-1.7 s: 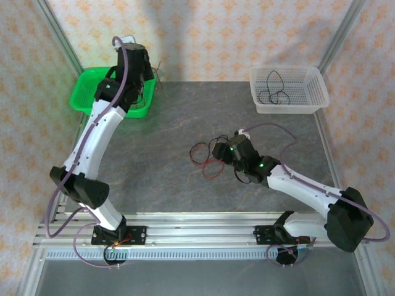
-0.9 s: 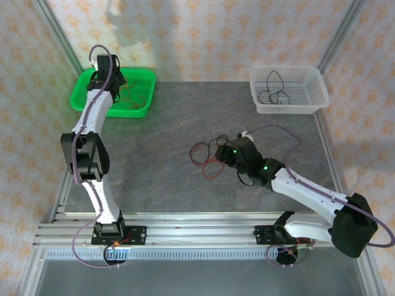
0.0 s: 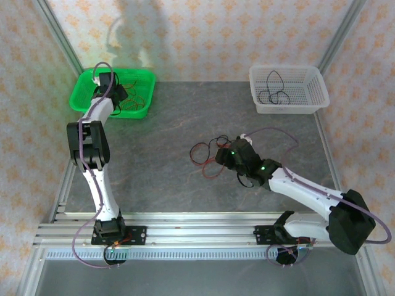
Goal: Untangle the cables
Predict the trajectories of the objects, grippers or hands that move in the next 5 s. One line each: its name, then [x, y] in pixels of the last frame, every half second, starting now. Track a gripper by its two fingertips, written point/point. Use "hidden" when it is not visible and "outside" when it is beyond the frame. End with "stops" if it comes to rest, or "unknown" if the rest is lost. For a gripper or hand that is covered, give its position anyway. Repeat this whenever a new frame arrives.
black cable: [226, 146] [226, 146] [226, 146] [226, 146] [226, 146] hidden hidden hidden [225, 146] [220, 142] [219, 138]
robot's left gripper: [108, 99]/[119, 92] [104, 85]/[120, 76] [108, 67]/[126, 58] [137, 93]/[156, 87] [180, 139]/[198, 140] [177, 136]/[195, 136] [177, 135]/[194, 135] [178, 138]/[195, 137] [182, 148]/[197, 149] [185, 147]/[200, 151] [194, 141]/[210, 147]
robot's right gripper: [220, 154]/[232, 158] [219, 154]/[231, 158] [225, 157]/[237, 162] [224, 166]/[236, 170] [217, 155]/[226, 159] [214, 151]/[221, 153] [214, 152]/[220, 154] [218, 152]/[218, 152] [217, 135]/[217, 135] [210, 128]/[210, 128] [212, 120]/[212, 120]

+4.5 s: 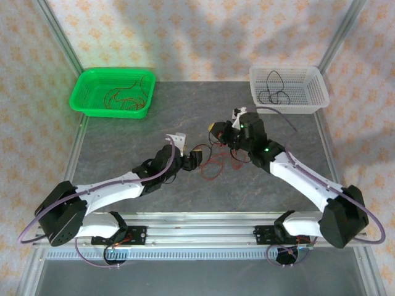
black cable: [220, 142] [219, 138] [219, 133] [218, 127] [225, 113] [243, 97] [257, 86] [268, 78] [273, 84] [275, 93] [276, 96]
black cable: [206, 151] [208, 152] [208, 153] [203, 156] [199, 159] stops
red cable: [218, 156] [220, 156] [221, 156] [214, 161] [207, 163] stops
red cable: [219, 164] [218, 165] [217, 166] [211, 169] [207, 169] stops
robot's left gripper: [185, 147]/[200, 151] [195, 141]/[210, 147] [213, 133]/[230, 140] [212, 131]/[217, 133] [199, 145]/[206, 146] [194, 145]/[203, 147] [188, 122]/[210, 125] [189, 123]/[209, 127] [180, 125]/[199, 130] [171, 134]/[190, 137] [173, 139]/[193, 140]
robot's right gripper: [210, 128]/[210, 128] [212, 120]/[212, 120] [216, 117]/[216, 117] [219, 110]/[219, 110] [227, 83]/[227, 83] [238, 57]/[238, 57] [254, 24]/[254, 24] [263, 31]/[263, 31] [263, 61]/[263, 61] [280, 81]/[280, 81] [275, 92]/[277, 93]

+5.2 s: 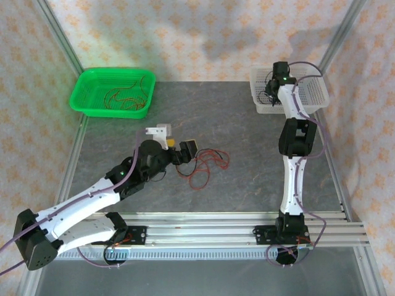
black cable: [198, 160] [198, 160] [198, 160] [198, 160] [198, 160] [199, 159] [203, 156] [206, 154] [207, 135] [205, 115] [193, 102]
red cable: [205, 163] [205, 163] [205, 163] [205, 163] [205, 163] [205, 163] [207, 162] [209, 162] [211, 162] stops
red cable: [207, 168] [207, 168] [207, 168] [207, 168] [207, 168] [208, 168] [211, 169] [215, 170] [217, 170] stops
robot's left gripper: [174, 140]/[194, 141] [174, 142]/[194, 142] [176, 147]/[193, 147] [187, 150]/[198, 151] [194, 152]/[203, 154] [199, 151]/[201, 151] [204, 141]/[204, 141] [208, 143]/[208, 143] [208, 123]/[208, 123] [197, 101]/[197, 101] [186, 86]/[186, 86]
robot's right gripper: [271, 93]/[277, 96] [273, 80]/[287, 87] [274, 77]/[290, 84] [264, 114]/[276, 119] [254, 129]/[265, 134] [251, 136]/[261, 140] [229, 149]/[237, 153] [214, 148]/[219, 153] [209, 155]/[213, 160] [213, 156]/[217, 161] [214, 155]/[218, 160]

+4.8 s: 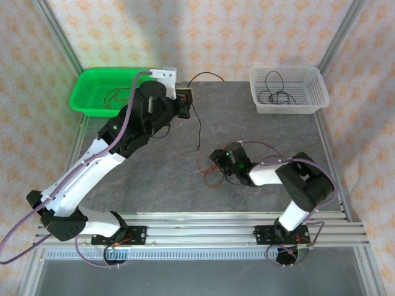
black cable: [199, 106] [183, 95] [193, 106] [204, 118] [207, 121] [208, 120] [219, 109] [242, 94] [260, 93] [275, 92] [276, 95]
red cable: [218, 171] [219, 171] [222, 170] [225, 169] stops
robot's left gripper: [189, 90]/[189, 90] [179, 77]/[179, 77] [181, 86]/[181, 86] [199, 102]/[199, 102] [204, 103]/[204, 103] [205, 104]/[205, 104] [193, 105]/[215, 108] [185, 111]/[208, 113] [179, 112]/[200, 114] [175, 115]/[196, 116] [173, 120]/[194, 120]
robot's right gripper: [213, 155]/[218, 160] [214, 155]/[219, 160] [218, 153]/[225, 157] [206, 141]/[218, 135] [199, 131]/[212, 123] [208, 119]/[208, 119] [212, 111]/[212, 111] [257, 76]/[257, 76] [287, 72]/[287, 72] [279, 81]/[279, 81] [274, 82]/[283, 90]

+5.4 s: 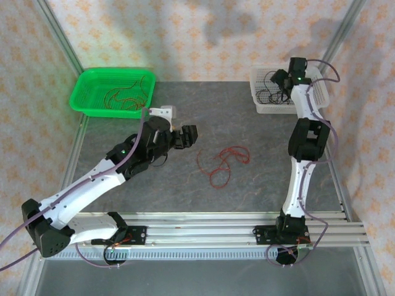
red cable: [221, 159] [221, 159] [221, 159] [221, 159] [221, 158] [219, 154] [213, 151] [208, 147] [205, 139] [202, 127] [199, 115]
red cable: [226, 167] [226, 167] [226, 167] [226, 167] [226, 167] [223, 168] [212, 172] [202, 171] [195, 160] [198, 154] [201, 148]
robot's left gripper: [174, 128]/[193, 127] [175, 136]/[193, 136] [184, 148]/[196, 149] [190, 157]/[200, 158] [198, 157]/[198, 157] [204, 134]/[204, 134] [208, 125]/[208, 125] [210, 107]/[210, 107] [212, 108]/[212, 108] [210, 102]/[210, 102] [198, 84]/[198, 84]
robot's right gripper: [276, 79]/[287, 89] [276, 81]/[291, 91] [258, 119]/[273, 125] [243, 147]/[256, 152] [241, 150]/[254, 156] [233, 155]/[243, 161] [228, 154]/[233, 164] [217, 155]/[229, 156] [209, 158]/[221, 158] [213, 156]/[223, 159] [221, 155]/[228, 158]

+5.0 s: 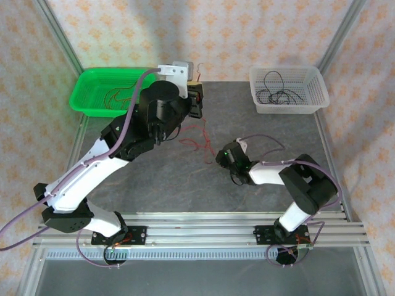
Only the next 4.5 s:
red cable: [199, 115] [198, 114] [197, 113] [196, 113] [199, 110] [202, 108] [185, 100] [188, 103] [191, 104] [194, 104]
red cable: [201, 148] [199, 150] [196, 153] [193, 155] [201, 153] [209, 152] [226, 151] [232, 157] stops
robot's left gripper: [198, 84]/[198, 84] [187, 75]/[187, 75] [194, 77]/[194, 77] [196, 76]/[196, 76] [198, 77]/[198, 77] [193, 70]/[193, 70] [175, 60]/[175, 60] [177, 65]/[177, 65] [185, 67]/[185, 67] [188, 67]/[188, 67]
robot's right gripper: [221, 155]/[228, 158] [232, 152]/[240, 154] [196, 153]/[207, 148] [196, 157]/[205, 151] [196, 156]/[205, 151] [207, 151]/[208, 150] [229, 152]/[229, 152] [223, 144]/[234, 145] [215, 130]/[223, 138] [212, 125]/[210, 140]

